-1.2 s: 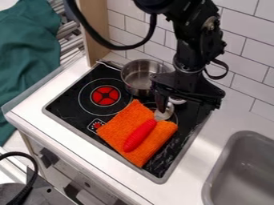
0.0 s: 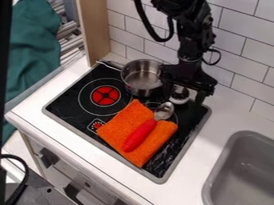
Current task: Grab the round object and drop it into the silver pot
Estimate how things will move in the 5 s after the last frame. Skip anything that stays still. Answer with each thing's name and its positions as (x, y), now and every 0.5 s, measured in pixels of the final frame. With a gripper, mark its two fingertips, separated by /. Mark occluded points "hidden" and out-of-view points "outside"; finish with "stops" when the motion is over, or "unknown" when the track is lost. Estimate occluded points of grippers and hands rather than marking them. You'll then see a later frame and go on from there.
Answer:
white and black toy mushroom: (178, 94) (180, 95) (181, 96) (179, 90) (176, 81) (157, 74) (139, 70) hidden hidden hidden hidden
black robot gripper: (167, 98)/(198, 108) (163, 100)/(194, 109) (164, 101)/(194, 109) (163, 95)/(192, 103) (160, 84)/(189, 94) (143, 77)/(171, 85) (127, 73)/(153, 80) (128, 77)/(156, 85) (132, 85)/(162, 94) (136, 93)/(168, 103) (138, 98)/(172, 109)

